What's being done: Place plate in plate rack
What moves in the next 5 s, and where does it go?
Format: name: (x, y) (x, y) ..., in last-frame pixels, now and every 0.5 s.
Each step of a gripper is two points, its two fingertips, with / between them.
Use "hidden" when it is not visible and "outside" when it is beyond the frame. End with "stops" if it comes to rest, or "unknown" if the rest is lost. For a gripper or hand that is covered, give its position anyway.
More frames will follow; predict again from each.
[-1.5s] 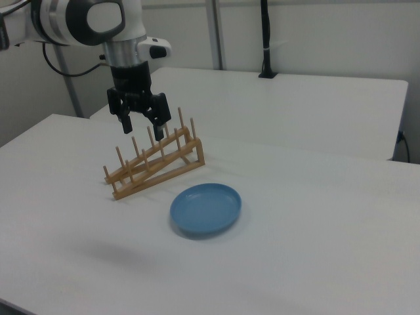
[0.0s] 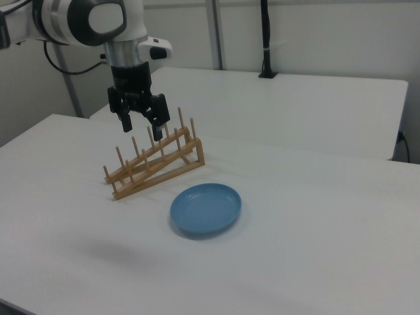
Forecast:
gripper: (158, 139)/(130, 131) (159, 141)/(131, 133) (178, 149)/(151, 141) (212, 172)/(185, 165) (242, 204)/(217, 197) (247, 214)/(225, 209) (246, 217)/(230, 213) (246, 214)/(232, 211) (246, 215)/(234, 212) (244, 214)/(236, 212) (240, 212)/(238, 212)

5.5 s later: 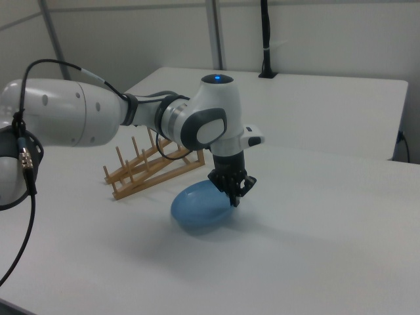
blue plate: (204, 203) (198, 174) (193, 144) (186, 115) (171, 96) (150, 89) (149, 97) (148, 104) (146, 111) (141, 115) (137, 120)
gripper: (237, 205)/(236, 205) (234, 186)/(232, 185) (229, 151)/(228, 151) (221, 97)/(219, 98) (188, 61)/(187, 61) (166, 56)/(165, 57) (154, 62)/(153, 63) (157, 70)/(156, 71) (151, 76)/(150, 78) (143, 77)/(142, 78) (138, 85)/(137, 86)

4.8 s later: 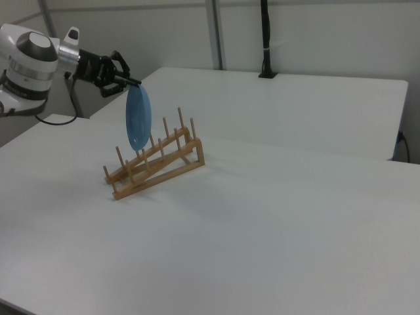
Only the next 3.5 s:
blue plate: (138, 117) (133, 126) (130, 135) (131, 143) (131, 148) stops
gripper: (140, 83)/(140, 84) (134, 91)/(134, 92) (128, 99)/(128, 100) (126, 102)/(124, 108) (120, 92)/(112, 118) (114, 89)/(100, 109) (107, 103)/(86, 103) (138, 124)/(117, 118)

